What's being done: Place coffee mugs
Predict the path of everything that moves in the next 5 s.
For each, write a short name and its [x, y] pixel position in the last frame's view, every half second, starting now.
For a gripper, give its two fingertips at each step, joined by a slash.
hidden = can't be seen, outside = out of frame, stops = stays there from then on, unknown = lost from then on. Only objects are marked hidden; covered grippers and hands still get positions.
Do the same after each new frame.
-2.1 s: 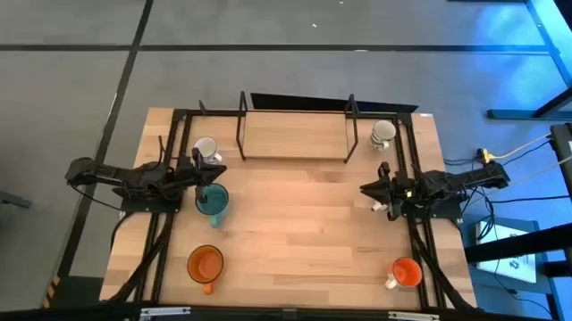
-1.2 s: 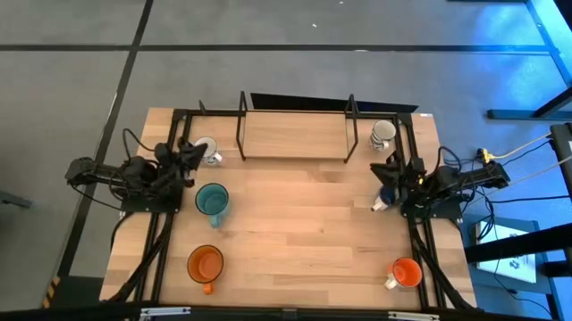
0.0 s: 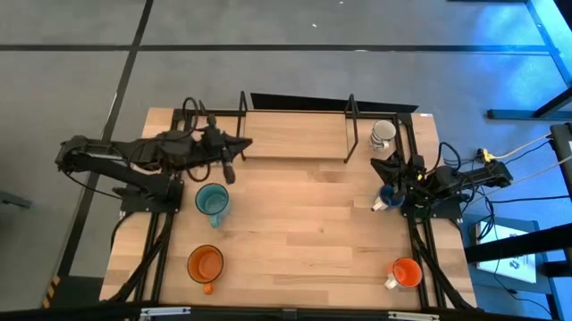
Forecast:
white mug with blue pattern: hidden [208, 152] [208, 152] [208, 152] [208, 152] [208, 152] [208, 147] [217, 141] [237, 128] [259, 110] [262, 109]
robot's left gripper: [253, 139]/[253, 139] [232, 135]/[237, 141] [210, 127]/[217, 131] [193, 127]/[201, 130] [191, 138]/[198, 141] [193, 146]/[200, 150] [198, 148]/[199, 149] [201, 127]/[202, 128] [240, 114]/[241, 115] [261, 97]/[261, 98] [256, 100]/[257, 101]
robot's right gripper: [370, 163]/[370, 162] [362, 167]/[362, 165] [354, 171]/[354, 169] [353, 171]/[354, 169] [354, 170]/[354, 168] [354, 170]/[354, 168] [354, 169]/[354, 167] [354, 169]/[354, 167] [354, 169]/[354, 167] [353, 170]/[353, 168] [349, 173]/[349, 172]

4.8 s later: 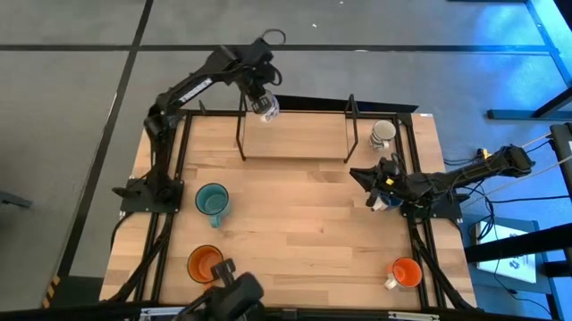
white mug with blue pattern: [265, 105] [259, 114] [257, 115] [256, 114] [256, 113] [256, 112] hidden hidden [256, 112] stops
robot's left gripper: [260, 95]/[260, 96] [256, 104]/[257, 105] [253, 106]/[253, 107] [253, 105]/[254, 106] [251, 101]/[253, 105] [263, 89]/[266, 95] [280, 103]/[282, 110] [270, 135]/[272, 143] [249, 152]/[250, 159] [246, 160]/[247, 167] [248, 159]/[248, 166]
robot's right gripper: [350, 172]/[350, 171] [349, 174]/[349, 172] [349, 174]/[349, 172] [348, 174]/[349, 172] [348, 174]/[349, 172] [348, 174]/[349, 173] [347, 173]/[348, 171] [358, 180]/[359, 178] [371, 199]/[374, 198] [374, 199]/[388, 196] [373, 197]/[382, 194]

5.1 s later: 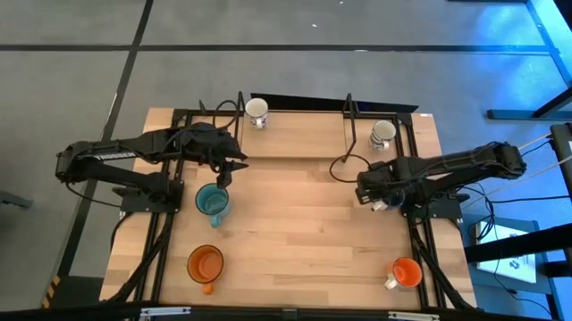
white mug with blue interior: [387, 198] [369, 195] [331, 190] [313, 189] [312, 187] [313, 187] [313, 186] [312, 185] [311, 183] [309, 175] [297, 146]
robot's right gripper: [372, 197]/[379, 195] [355, 195]/[355, 195] [314, 191]/[314, 191] [303, 195]/[304, 195] [302, 193]/[305, 190] [313, 196]/[323, 187] [312, 213]/[322, 206] [312, 206]/[322, 200] [311, 199]/[318, 196] [314, 195]/[315, 195] [302, 156]/[304, 155]

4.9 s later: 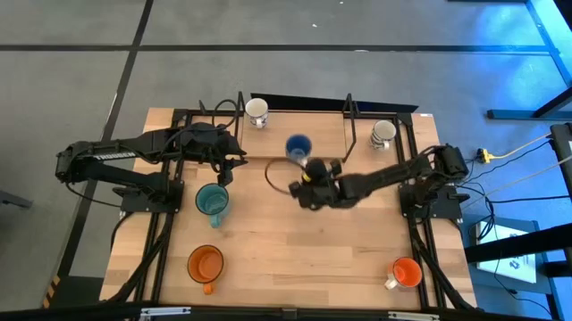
white mug with blue interior: [299, 149] [292, 133] [286, 117] [283, 115] stops
robot's right gripper: [302, 165]/[304, 164] [297, 133]/[298, 132] [286, 128]/[287, 127] [284, 130]/[286, 129] [277, 132]/[283, 130] [278, 132]/[288, 128] [314, 140]/[323, 135] [328, 192]/[334, 185] [361, 244]/[369, 240] [386, 271]/[398, 269] [386, 273]/[398, 271]

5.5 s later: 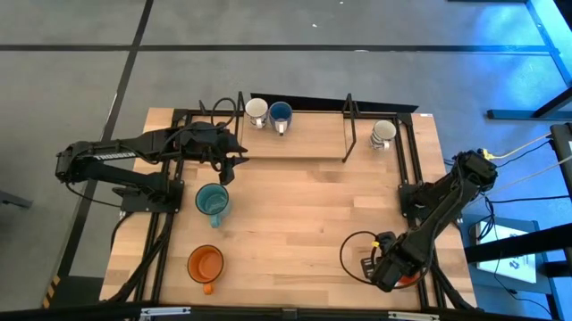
white mug with red-orange interior: [403, 272] hidden [349, 213] [341, 204] [333, 195] [330, 191] stops
robot's right gripper: [386, 271]/[390, 271] [369, 257]/[370, 257] [340, 214]/[340, 214] [329, 203]/[329, 203] [322, 200]/[322, 200] [319, 200]/[325, 196] [323, 196]/[331, 189] [348, 214]/[356, 206] [343, 213]/[349, 204] [337, 203]/[342, 196] [332, 203]/[337, 197]

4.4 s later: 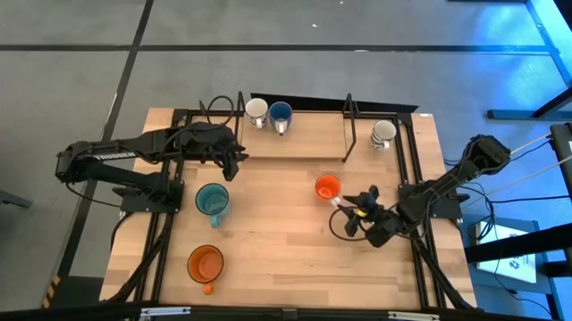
white mug with red-orange interior: [328, 189] [328, 189] [325, 188] [315, 165] [310, 134] [306, 115] stops
robot's right gripper: [337, 205]/[342, 198] [332, 205]/[337, 199] [333, 201]/[334, 200] [320, 178]/[322, 177] [303, 142]/[305, 142] [308, 126]/[310, 126] [305, 128]/[306, 128] [302, 128]/[304, 128] [301, 129]/[304, 129] [299, 131]/[304, 130] [298, 127]/[308, 126]

